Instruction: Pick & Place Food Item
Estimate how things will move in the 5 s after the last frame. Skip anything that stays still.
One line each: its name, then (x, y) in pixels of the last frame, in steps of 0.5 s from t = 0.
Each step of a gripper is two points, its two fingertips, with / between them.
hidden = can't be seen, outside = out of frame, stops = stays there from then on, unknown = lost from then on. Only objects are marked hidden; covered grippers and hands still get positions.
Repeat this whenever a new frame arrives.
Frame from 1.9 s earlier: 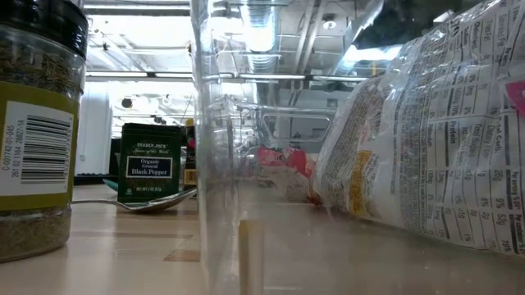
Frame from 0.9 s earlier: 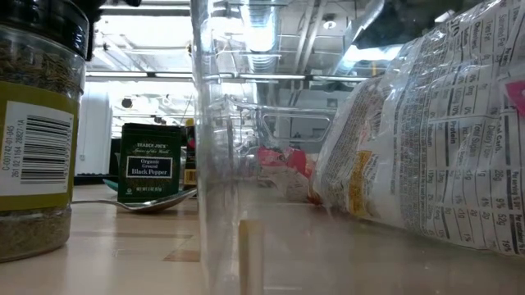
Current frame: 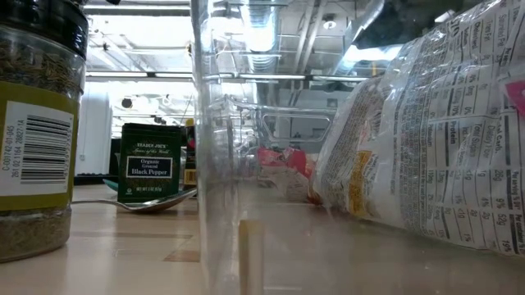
robot's left gripper: (56, 59)/(56, 58) outside outside outside outside outside outside outside outside outside outside

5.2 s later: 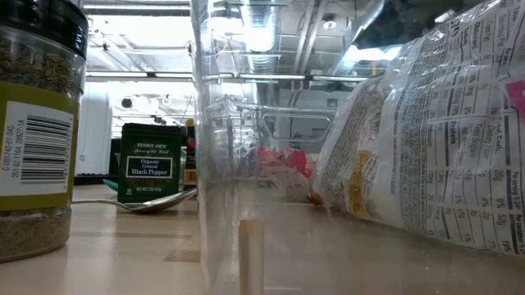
spice jar with olive green label: (36, 128) (36, 128) (47, 131) (56, 133) (63, 134) stops

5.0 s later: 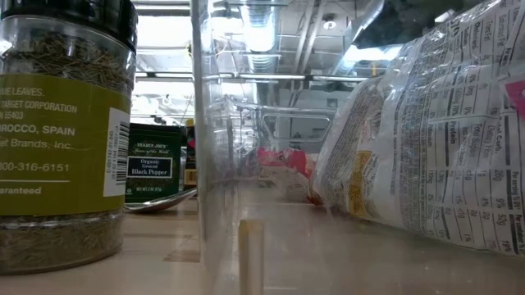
green and pink Maruchan ramen packet: hidden hidden (253, 8) (277, 18) (283, 21) stops
robot's right gripper: (362, 43)/(362, 44) (362, 43)/(362, 44) (359, 30)/(359, 31) outside outside outside outside outside outside outside outside

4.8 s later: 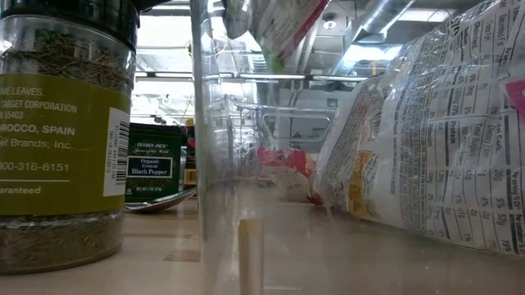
green and pink Maruchan ramen packet: (285, 23) (287, 25) (289, 25) (290, 25) (283, 25) (281, 23) (288, 26) (306, 29) hidden hidden hidden

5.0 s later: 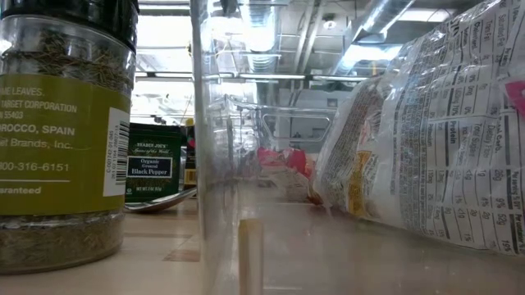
green and pink Maruchan ramen packet: hidden (394, 12) (394, 36) (427, 93) (431, 97) (428, 102) (414, 144) stops

